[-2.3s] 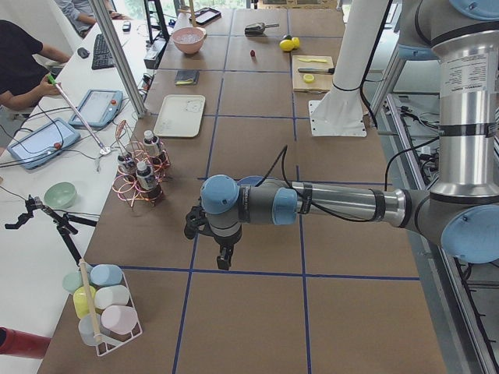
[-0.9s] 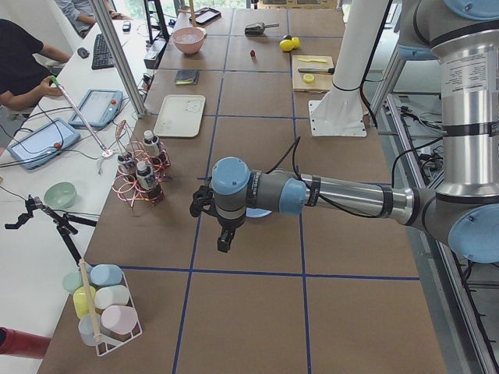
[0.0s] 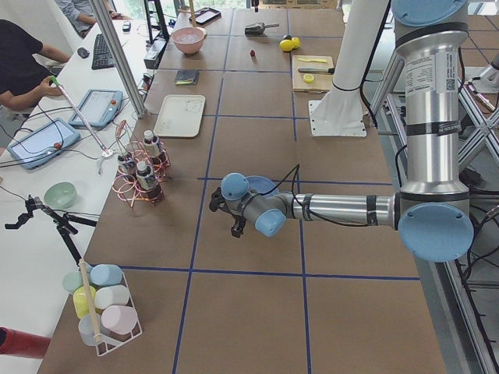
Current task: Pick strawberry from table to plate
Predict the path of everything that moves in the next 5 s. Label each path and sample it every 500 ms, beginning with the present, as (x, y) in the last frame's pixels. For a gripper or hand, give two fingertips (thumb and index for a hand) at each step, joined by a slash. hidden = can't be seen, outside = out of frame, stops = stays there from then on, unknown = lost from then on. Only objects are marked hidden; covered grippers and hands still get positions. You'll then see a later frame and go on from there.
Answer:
blue plate: (257, 196) (256, 194) (256, 193) (255, 186) (253, 149) (251, 115) stops
robot's left gripper: (241, 232)/(250, 212) (244, 227)/(252, 208) (246, 222)/(250, 214) (248, 207)/(248, 205) (244, 165)/(244, 164) (253, 132)/(253, 131) (255, 127)/(255, 126) (257, 128)/(257, 126) (257, 128)/(256, 114) stops
robot's right gripper: (257, 15)/(254, 10) (258, 17)/(254, 12) (258, 17)/(254, 12) (258, 17)/(254, 12) (258, 17)/(254, 12) (258, 18)/(254, 13) (258, 18)/(254, 14) (258, 21)/(254, 17) (257, 29)/(253, 24) (256, 45)/(254, 40) (255, 54)/(253, 48)

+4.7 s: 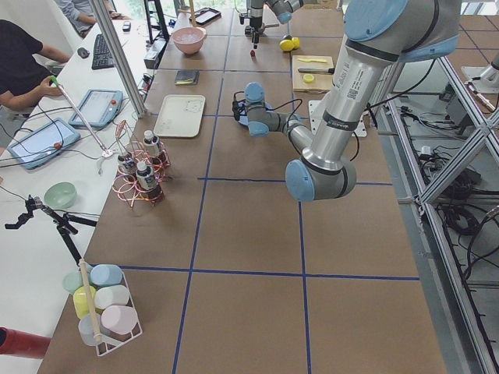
robot's left gripper: (257, 128)/(256, 113) (256, 128)/(255, 114) (257, 128)/(255, 114) (256, 128)/(255, 114) (256, 128)/(254, 114) (256, 127)/(255, 113) (255, 126)/(253, 112) (239, 137)/(238, 122) (228, 156)/(230, 140) (224, 161)/(227, 145) (224, 161)/(227, 145)
robot's right gripper: (255, 51)/(253, 45) (255, 56)/(253, 50) (255, 58)/(253, 52) (253, 60)/(251, 53) (253, 60)/(251, 56) (252, 59)/(251, 57) (254, 78)/(254, 76) (258, 101)/(259, 99) (256, 114)/(258, 111) (251, 117)/(252, 114) (249, 117)/(251, 114)

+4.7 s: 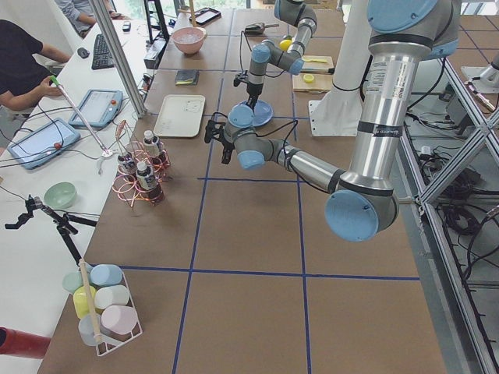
robot's left gripper: (224, 161)/(227, 145) (224, 161)/(227, 144) (224, 161)/(227, 145) (224, 161)/(227, 145) (224, 161)/(227, 144) (224, 162)/(228, 146) (217, 181)/(224, 166) (200, 216)/(211, 199) (200, 244)/(213, 219) (219, 262)/(229, 235) (226, 262)/(234, 234)
robot's right gripper: (249, 117)/(251, 114) (249, 117)/(251, 114) (250, 117)/(251, 114) (250, 117)/(252, 114) (251, 118)/(253, 114) (249, 111)/(253, 103) (245, 81)/(248, 74) (242, 48)/(241, 41) (245, 24)/(243, 17) (253, 18)/(250, 12) (257, 17)/(254, 11)

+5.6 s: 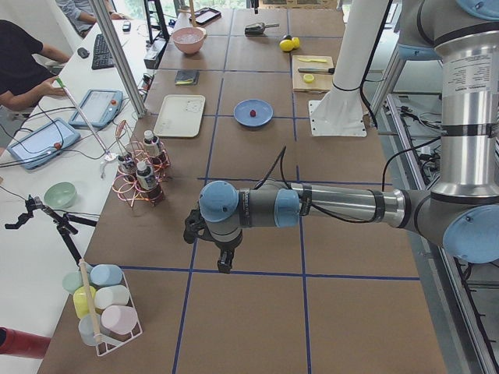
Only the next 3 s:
person's right hand: (58, 77)/(66, 89) (56, 76)/(65, 89) (54, 76)/(63, 89) (50, 76)/(59, 89) stops

